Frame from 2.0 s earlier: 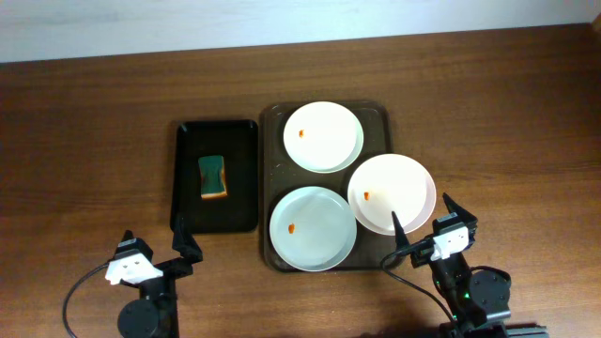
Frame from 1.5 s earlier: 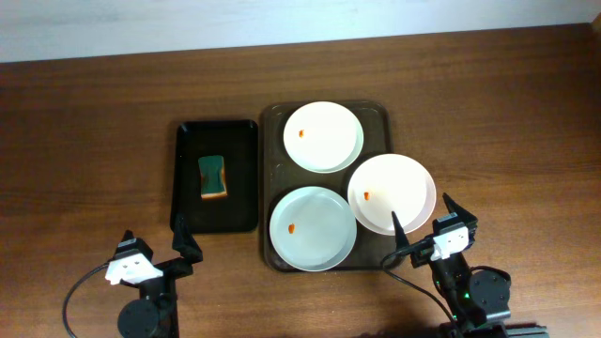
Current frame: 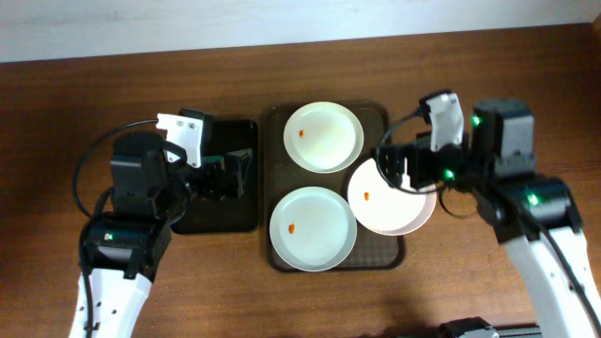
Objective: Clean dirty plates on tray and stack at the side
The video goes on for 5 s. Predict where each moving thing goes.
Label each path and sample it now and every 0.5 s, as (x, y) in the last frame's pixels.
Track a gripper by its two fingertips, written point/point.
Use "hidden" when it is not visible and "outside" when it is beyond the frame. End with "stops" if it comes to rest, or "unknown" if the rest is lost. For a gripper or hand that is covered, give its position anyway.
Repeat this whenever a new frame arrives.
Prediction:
green and orange sponge: (213, 177) (217, 178) (221, 182) (232, 165) (244, 147) (272, 105) (321, 131) (302, 132) (259, 131) (192, 150) (201, 180)
cream white plate: (323, 137) (323, 137) (323, 137) (323, 137) (323, 137) (323, 137) (329, 139) (322, 141) (319, 147) (321, 135) (257, 148)
robot's left gripper: (201, 144)/(248, 153) (203, 185)/(226, 179) (203, 176)/(227, 171) (225, 187)/(226, 187) (224, 195)/(224, 195) (275, 104)/(275, 104) (325, 129)/(325, 129) (297, 128)/(297, 128) (247, 123)/(247, 123) (198, 148)/(198, 148) (164, 156)/(212, 146)
robot's right gripper: (374, 153)/(417, 139) (361, 166)/(397, 160) (362, 167)/(396, 161) (362, 167)/(396, 161) (363, 159)/(397, 153) (354, 131)/(370, 131) (363, 139)/(363, 139) (358, 143)/(358, 143) (356, 147)/(356, 147) (363, 128)/(363, 128) (301, 128)/(301, 128)

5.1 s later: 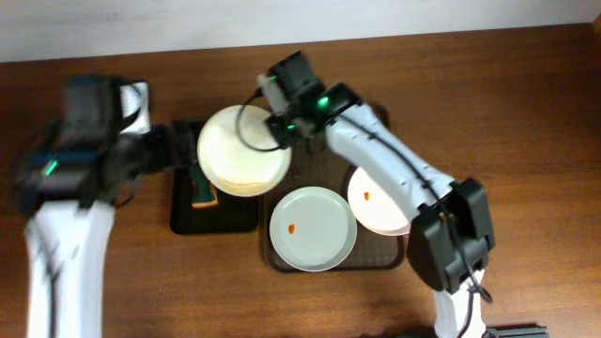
cream white plate: (244, 150) (224, 137) (286, 111) (441, 125) (503, 153) (494, 157) stops
pale pink plate: (392, 194) (392, 194) (392, 194) (392, 194) (392, 194) (392, 193) (367, 174) (326, 142) (324, 141) (331, 151) (332, 153)
robot's left gripper: (137, 151)/(190, 139) (42, 186)/(114, 162) (61, 173)/(127, 152) (86, 163)/(148, 146) (86, 161)/(147, 144) (115, 156)/(171, 142) (117, 157)/(173, 142) (118, 157)/(174, 143) (156, 153)/(208, 147) (177, 168)/(221, 163) (211, 185)/(211, 185)
robot's right gripper: (276, 125)/(277, 125) (251, 124)/(251, 124) (267, 120)/(267, 120) (526, 137)/(526, 137) (515, 168)/(523, 183) (426, 191)/(441, 196) (407, 148)/(408, 148) (359, 136)/(369, 136) (360, 148)/(360, 148) (369, 154)/(369, 154) (370, 156)/(370, 156)

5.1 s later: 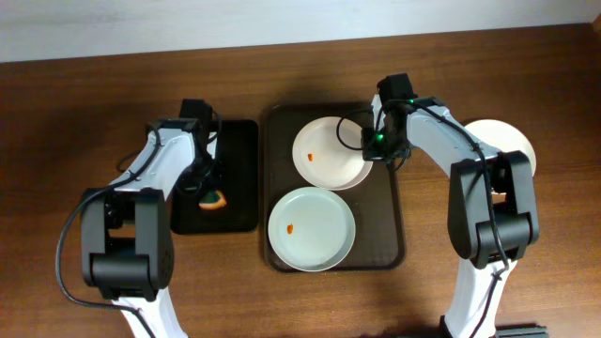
green and orange sponge: (210, 192) (216, 191) (219, 191) (245, 155) (279, 139) (308, 154) hidden (209, 175) (209, 174) hidden hidden
pale pink plate: (332, 153) (332, 153) (332, 153) (332, 153) (331, 153) (330, 154) (327, 160) (329, 158) (312, 152) (261, 139) (277, 132)
robot's left gripper: (215, 188)/(215, 188) (218, 202)/(218, 202) (214, 188)/(222, 187) (220, 154)/(220, 154) (328, 146)/(328, 146) (295, 150)/(295, 150) (228, 141)/(228, 141) (193, 156)/(224, 154) (118, 144)/(185, 132) stops
robot's right gripper: (370, 156)/(370, 156) (370, 156)/(370, 156) (370, 156)/(370, 156) (370, 156)/(370, 156) (370, 157)/(370, 157) (366, 159)/(366, 159) (365, 163)/(366, 163) (367, 159)/(369, 159) (318, 123)/(318, 123) (271, 113)/(271, 113) (261, 120)/(261, 120)

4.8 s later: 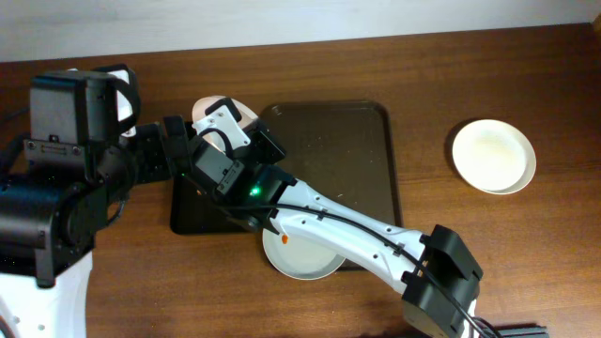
green and orange sponge: hidden hidden (209, 174) (209, 174) (209, 174) (209, 174) (209, 174) (209, 174) (209, 174) (209, 177) (208, 187)
pale pink plate: (231, 131) (345, 134) (460, 137) (487, 144) (493, 152) stops
light blue plate: (306, 238) (306, 238) (306, 238) (311, 231) (318, 224) (326, 213) (331, 201) (336, 189) (339, 182) stops
robot's left gripper: (117, 146)/(184, 134) (117, 146)/(184, 134) (117, 146)/(184, 134) (117, 146)/(184, 134) (116, 146)/(183, 133) (116, 146)/(183, 134) (116, 146)/(183, 134) (124, 141)/(190, 130) (191, 162)/(226, 157) (205, 176)/(205, 176) (196, 175)/(217, 170)
robot's right gripper: (260, 121)/(261, 121) (278, 129)/(278, 129) (497, 135)/(497, 136) (500, 164)/(515, 179) (334, 225)/(350, 217) (355, 225)/(362, 222) (360, 229)/(367, 227) (378, 178)/(378, 178) (372, 187)/(393, 186) stops

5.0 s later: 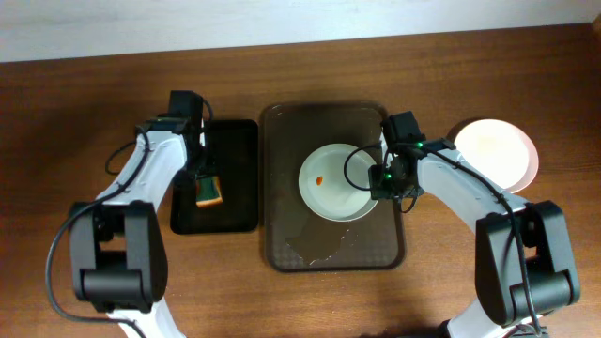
green and orange sponge: (208, 187) (212, 195) (213, 199) (261, 144) (330, 175) (316, 181) hidden hidden (217, 177) stops
light blue plate: (339, 182) (339, 182) (339, 182) (340, 182) (338, 182) (337, 182) (336, 186) (335, 188) (335, 189) (281, 160) (226, 143)
robot's left gripper: (196, 175)/(217, 170) (201, 184)/(220, 179) (216, 198)/(216, 198) (265, 135)/(265, 135) (339, 172)/(339, 172) (314, 177)/(314, 177) (278, 166)/(278, 166) (220, 154)/(220, 154) (190, 160)/(235, 158) (128, 148)/(193, 139) (128, 149)/(193, 140)
robot's right gripper: (373, 190)/(394, 188) (373, 190)/(394, 189) (372, 189)/(394, 188) (376, 180)/(385, 180) (376, 181)/(377, 181) (376, 184)/(376, 184) (375, 191)/(375, 192) (376, 191)/(377, 191) (376, 188)/(380, 188) (349, 134)/(349, 134) (253, 120)/(253, 120)

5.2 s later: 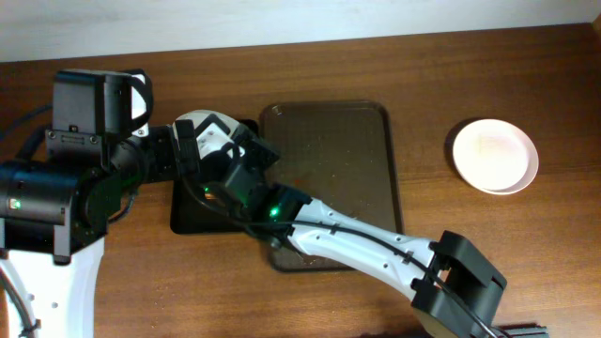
light blue plate: (211, 143) (263, 130) (438, 125) (504, 149) (495, 155) stops
robot's left gripper: (128, 149)/(193, 140) (128, 149)/(193, 140) (128, 149)/(193, 140) (128, 149)/(193, 140) (128, 149)/(193, 140) (128, 149)/(193, 140) (128, 149)/(193, 140) (128, 149)/(193, 140) (127, 176)/(184, 166) (134, 224)/(182, 212) (140, 228)/(187, 217)
robot's right gripper: (243, 126)/(243, 126) (299, 123)/(299, 123) (537, 158)/(537, 159) (522, 143)/(536, 160) (375, 160)/(418, 151) (411, 202)/(464, 183) (399, 211)/(447, 195) stops

